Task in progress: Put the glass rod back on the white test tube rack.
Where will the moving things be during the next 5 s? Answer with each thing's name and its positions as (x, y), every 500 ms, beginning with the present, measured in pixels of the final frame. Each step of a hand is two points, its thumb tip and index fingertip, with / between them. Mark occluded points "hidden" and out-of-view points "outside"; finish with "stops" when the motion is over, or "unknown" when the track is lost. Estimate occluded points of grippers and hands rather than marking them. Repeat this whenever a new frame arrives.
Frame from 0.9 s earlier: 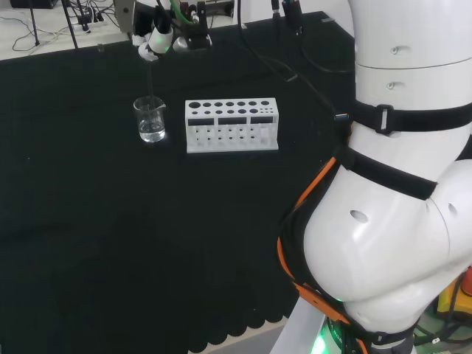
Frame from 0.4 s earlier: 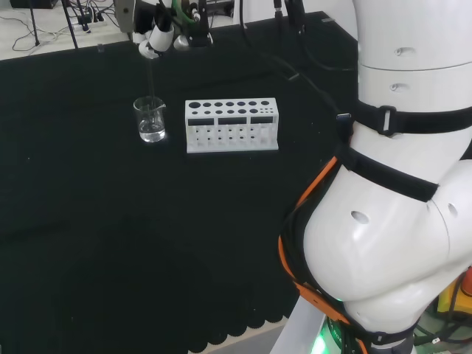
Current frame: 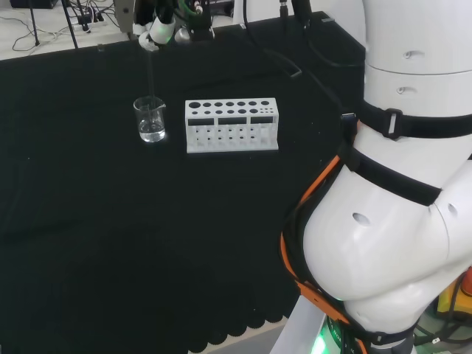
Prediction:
clear glass rod: (151, 83) (152, 72) (161, 58) (181, 44) (204, 35) (225, 32) (241, 29) (253, 27) (254, 34) (255, 41) (256, 46)
five-fingered robot hand: (148, 45)/(143, 39) (149, 30)/(145, 24) (158, 18)/(153, 13) (179, 6)/(176, 0) outside outside outside outside outside (258, 5)/(254, 0) (258, 8)/(254, 2)

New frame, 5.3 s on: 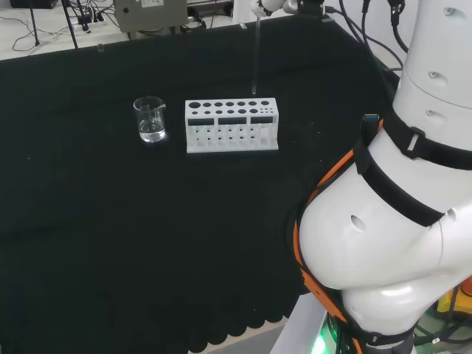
clear glass rod: (257, 48) (256, 51) (258, 55) (257, 61) (255, 68) (253, 78) (251, 83) (253, 87) (253, 90) stops
five-fingered robot hand: (259, 10)/(254, 4) (259, 13)/(255, 7) (261, 19)/(256, 12) (259, 24)/(255, 17) (256, 30)/(252, 24) (254, 39)/(249, 32) (252, 44)/(248, 37) (254, 50)/(250, 42) (254, 54)/(250, 46) (252, 56)/(248, 49) (255, 55)/(251, 43)

